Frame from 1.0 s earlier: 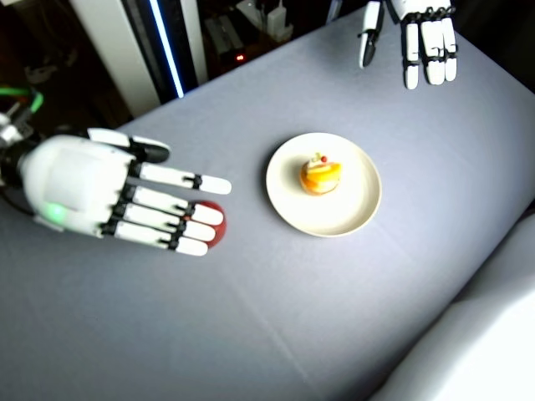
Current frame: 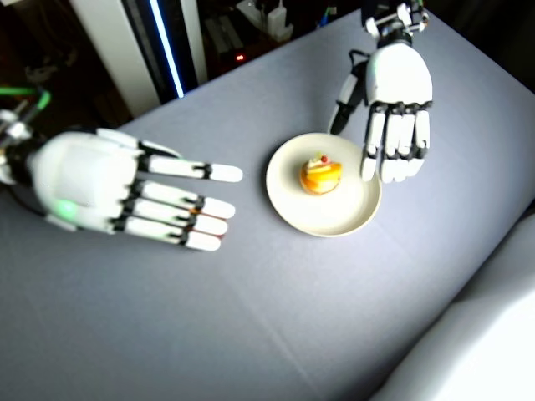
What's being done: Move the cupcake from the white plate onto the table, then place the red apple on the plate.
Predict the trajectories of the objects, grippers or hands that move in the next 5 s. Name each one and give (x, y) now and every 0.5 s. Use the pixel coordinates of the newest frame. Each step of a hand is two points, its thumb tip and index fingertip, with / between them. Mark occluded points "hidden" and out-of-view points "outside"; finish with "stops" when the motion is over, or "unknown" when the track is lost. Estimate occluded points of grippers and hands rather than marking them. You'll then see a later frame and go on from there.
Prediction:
orange frosted cupcake: (320, 175) (320, 175) (320, 175) (347, 152) (376, 116) stops
left robot hand: (181, 161)/(242, 175) (179, 165)/(240, 176) (183, 160)/(244, 172) (184, 159)/(245, 171) (185, 158)/(246, 171) (184, 160)/(244, 173) (182, 160)/(243, 174) (181, 182)/(245, 198) (178, 209)/(248, 229) (243, 186)/(305, 194) (303, 156)/(358, 152)
right robot hand: (333, 134)/(367, 180) (311, 150)/(332, 200) (308, 158)/(324, 203) (338, 140)/(352, 174) (366, 105)/(380, 134) (363, 104)/(385, 135) (350, 99)/(387, 135) (348, 85)/(397, 109) (349, 69)/(408, 78) (349, 66)/(409, 73) (348, 66)/(409, 72)

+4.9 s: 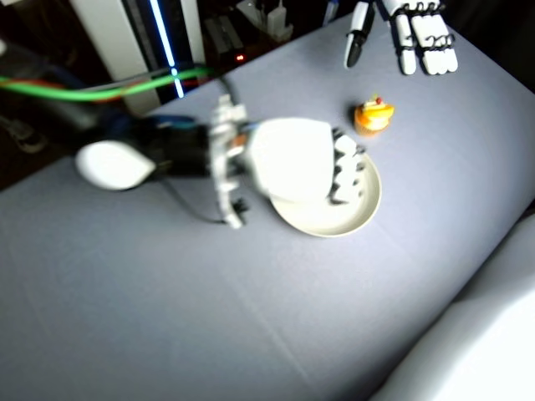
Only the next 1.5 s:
left robot hand: (308, 159)/(361, 153) (283, 145)/(348, 148) (257, 131)/(334, 143) (242, 123)/(326, 140)
right robot hand: (349, 67)/(408, 74) (348, 62)/(413, 65) (347, 58)/(419, 57) (347, 55)/(422, 53)

